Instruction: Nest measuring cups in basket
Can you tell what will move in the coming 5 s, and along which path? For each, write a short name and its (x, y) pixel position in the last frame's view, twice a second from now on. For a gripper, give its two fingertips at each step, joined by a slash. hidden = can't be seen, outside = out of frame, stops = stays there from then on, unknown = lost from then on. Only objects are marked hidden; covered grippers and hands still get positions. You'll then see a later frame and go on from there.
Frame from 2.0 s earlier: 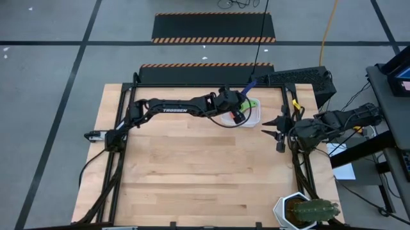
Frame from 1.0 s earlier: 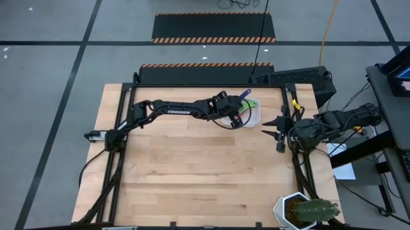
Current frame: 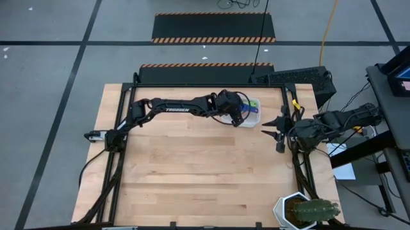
robot's left gripper: (239, 105)/(242, 110) (234, 107)/(236, 113) (219, 112)/(220, 115) (207, 110)/(208, 112) (206, 113)/(206, 115) (198, 120)/(199, 122) (194, 128)/(195, 130) (194, 132)/(194, 134) (194, 131)/(194, 133) (181, 125)/(181, 127) (171, 125)/(171, 127)
robot's right gripper: (261, 131)/(262, 125) (250, 127)/(251, 125) (247, 117)/(247, 117) (249, 108)/(249, 108) (246, 112)/(246, 112) (237, 134)/(237, 134) (240, 144)/(240, 144) (248, 146)/(248, 146) (252, 150)/(252, 150) (257, 146)/(257, 146) (258, 144)/(258, 144)

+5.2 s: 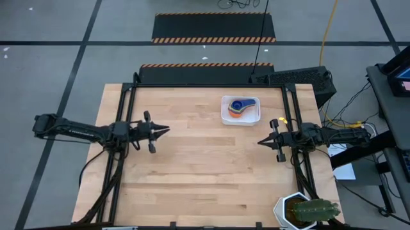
robot's left gripper: (170, 128)/(170, 130) (167, 130)/(168, 132) (160, 128)/(160, 130) (160, 131)/(160, 133) stops

